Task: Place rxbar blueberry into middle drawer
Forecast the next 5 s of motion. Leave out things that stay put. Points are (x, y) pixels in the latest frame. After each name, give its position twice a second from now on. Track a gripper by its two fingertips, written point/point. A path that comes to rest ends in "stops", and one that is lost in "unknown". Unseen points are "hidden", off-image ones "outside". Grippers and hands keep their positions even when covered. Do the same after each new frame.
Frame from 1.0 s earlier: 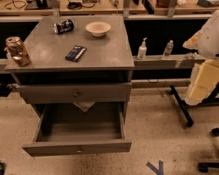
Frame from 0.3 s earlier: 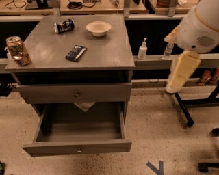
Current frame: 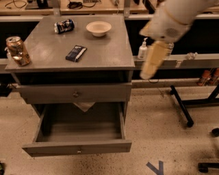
dark blue rxbar snack bar: (76, 54) (76, 54) (76, 54) (76, 54) (76, 54) (76, 54) (75, 54) (75, 52) (77, 48) (91, 35) (99, 39)
white gripper with yellow fingers: (145, 77)/(140, 33) (107, 64)/(107, 30) (89, 60)/(93, 31) (80, 61)/(87, 35) (70, 61)/(82, 38) (70, 62)/(80, 42) (70, 59)/(77, 47) (71, 57)/(76, 46) (74, 53)/(78, 41) (89, 42)/(90, 26) (97, 47)/(97, 29)

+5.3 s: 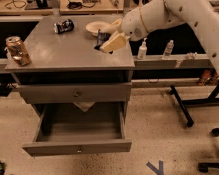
dark blue rxbar snack bar: (104, 42) (99, 63) (91, 91) (89, 99) (91, 108) (95, 116) (96, 118) (95, 119) (92, 116) (92, 116) (95, 121)
white gripper with yellow fingers: (102, 50)/(103, 31) (96, 72)/(98, 53) (87, 99)/(91, 82) (85, 107)/(89, 90) (88, 116)/(92, 100) (91, 124)/(95, 109) (92, 126)/(96, 111) (92, 126)/(95, 111) (89, 124)/(91, 109) (88, 123)/(91, 109) (90, 128)/(94, 109)

